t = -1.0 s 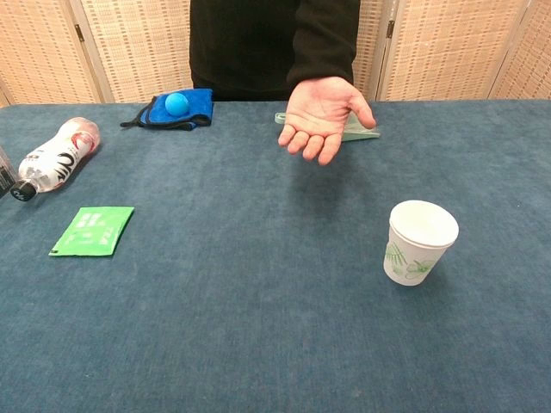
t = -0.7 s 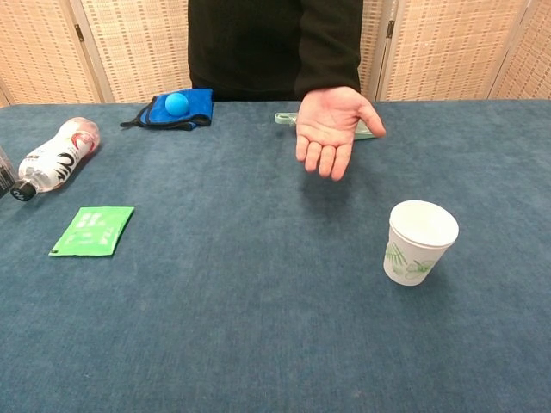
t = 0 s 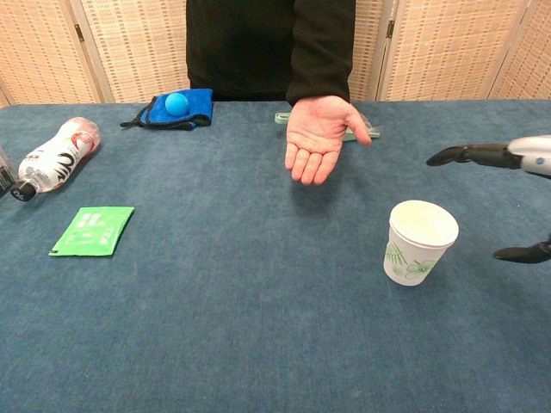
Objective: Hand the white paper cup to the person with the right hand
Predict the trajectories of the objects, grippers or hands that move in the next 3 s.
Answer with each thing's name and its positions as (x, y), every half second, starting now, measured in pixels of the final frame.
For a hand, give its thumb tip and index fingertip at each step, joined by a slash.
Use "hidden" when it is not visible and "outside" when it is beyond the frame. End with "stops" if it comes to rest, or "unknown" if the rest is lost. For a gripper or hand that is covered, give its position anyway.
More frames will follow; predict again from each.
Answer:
white paper cup: (419, 242) (419, 242) (407, 205) (362, 130) (330, 114) stops
hand (human) on the left: (368, 143)/(318, 182) (371, 147)/(321, 188) (372, 146)/(324, 187) (372, 146)/(327, 183) (368, 145)/(330, 175) (353, 150)/(337, 169) (355, 148)/(334, 169)
right hand (five-fingered robot): (495, 255)/(428, 163) (416, 256)/(366, 184) (399, 203)/(362, 168) (354, 133)/(323, 102) (324, 127)/(294, 91) (378, 132)/(336, 48) (524, 156)/(475, 42)

